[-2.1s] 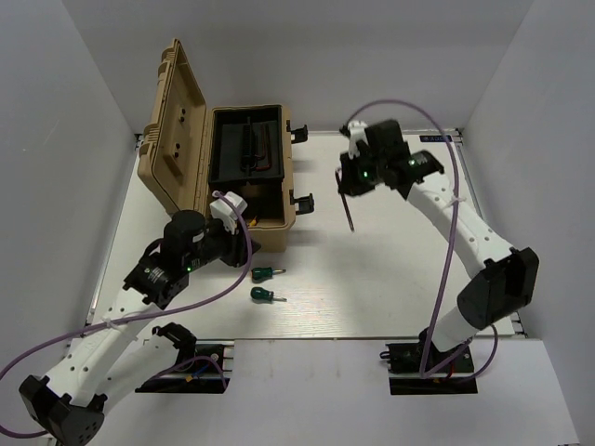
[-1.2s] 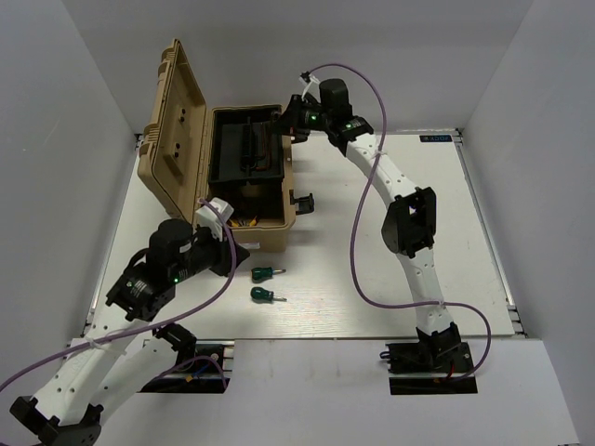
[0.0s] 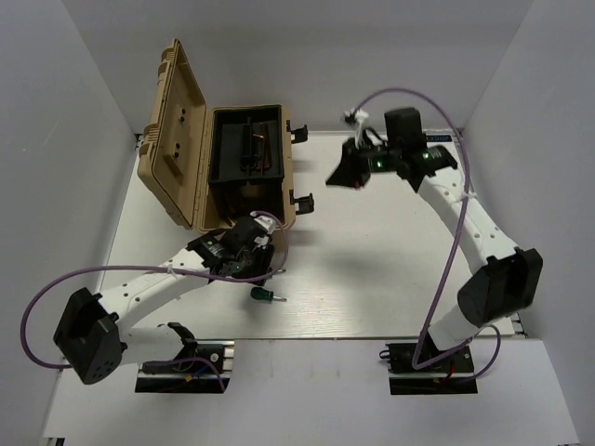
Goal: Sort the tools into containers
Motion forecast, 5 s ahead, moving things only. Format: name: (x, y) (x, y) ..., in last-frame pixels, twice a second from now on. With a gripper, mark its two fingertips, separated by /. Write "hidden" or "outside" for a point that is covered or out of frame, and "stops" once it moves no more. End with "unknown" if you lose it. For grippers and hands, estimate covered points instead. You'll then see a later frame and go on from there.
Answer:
robot's left gripper: (247, 273)/(264, 279) (254, 265)/(268, 274) (259, 261)/(270, 273) (255, 268)/(263, 284) (257, 263)/(265, 282) (261, 265)/(266, 277) (263, 267)/(266, 277) (270, 272)/(273, 280) (306, 245)/(310, 254) (271, 150)/(281, 154) (232, 133)/(241, 135)
robot's right gripper: (324, 182)/(325, 181) (337, 243)/(340, 235) (338, 244)/(340, 236) (338, 244)/(340, 236) (338, 244)/(340, 236) (339, 247)/(341, 239) (341, 245)/(343, 237) (343, 243)/(344, 236) (345, 238)/(345, 238) (350, 233)/(350, 233) (351, 234)/(351, 234)

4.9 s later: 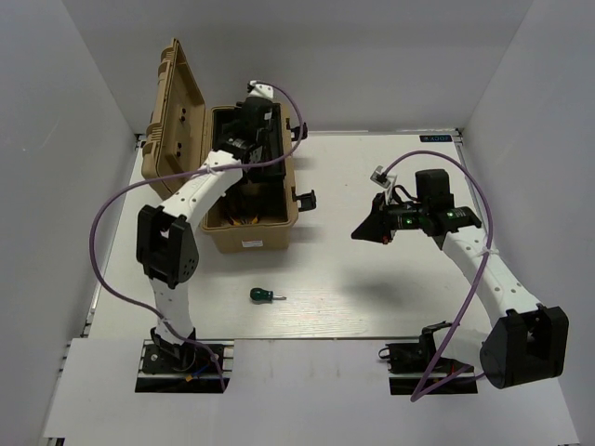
stubby green screwdriver: (266, 295) (266, 295) (266, 295) (266, 295) (266, 295) hidden (245, 238) (228, 142) (225, 129) (225, 144) (228, 146)
robot's left gripper: (238, 129)/(247, 131) (229, 136)/(247, 140) (250, 155)/(253, 157) (220, 219)/(244, 243) (205, 231)/(232, 255) (207, 233)/(234, 257) (193, 235)/(224, 257) (191, 232)/(222, 253) (188, 231)/(220, 250) (184, 229)/(217, 243) (201, 225)/(201, 225)
robot's right gripper: (351, 234)/(351, 234) (349, 238)/(353, 231) (333, 261)/(333, 261) (286, 304)/(291, 282) (256, 304)/(262, 284) (267, 305)/(268, 297) (247, 255)/(247, 246) (228, 151)/(233, 144) (224, 134)/(229, 128) (221, 154)/(228, 147) (229, 148)/(229, 148)

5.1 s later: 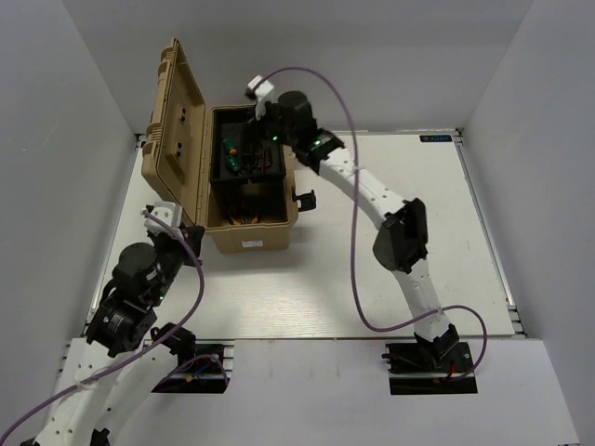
robot's left gripper: (202, 226)/(202, 226) (143, 157)/(143, 157) (122, 124)/(140, 117) (130, 128)/(145, 124) (148, 128)/(160, 126) (187, 135)/(197, 135) (168, 109)/(184, 109) (103, 132)/(139, 118) (104, 147)/(116, 140) (91, 143)/(106, 135) (127, 51)/(163, 54)
robot's right gripper: (244, 131)/(244, 131) (305, 177)/(305, 177) (352, 210)/(352, 210) (369, 222)/(369, 222) (370, 225)/(370, 225) (372, 223)/(372, 223) (373, 223)/(373, 223) (372, 224)/(372, 224) (372, 228)/(372, 228) stops

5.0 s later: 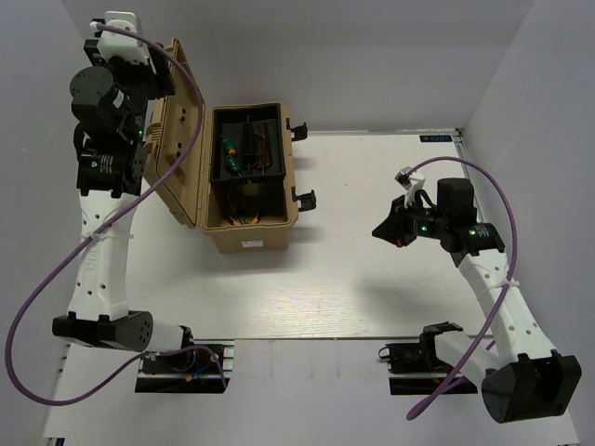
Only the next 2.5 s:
tan toolbox lid: (175, 135) (175, 135) (176, 134) (187, 134) (218, 143) (247, 160)
robot's left gripper: (127, 51)/(162, 53) (84, 91)/(116, 87) (105, 144)/(112, 142) (156, 134)/(163, 135) (202, 149)/(210, 152) (162, 136)/(197, 153)
robot's right gripper: (373, 231)/(373, 231) (372, 234)/(372, 234) (372, 233)/(372, 233) (374, 233)/(374, 233) (376, 232)/(376, 232) (372, 234)/(386, 228)

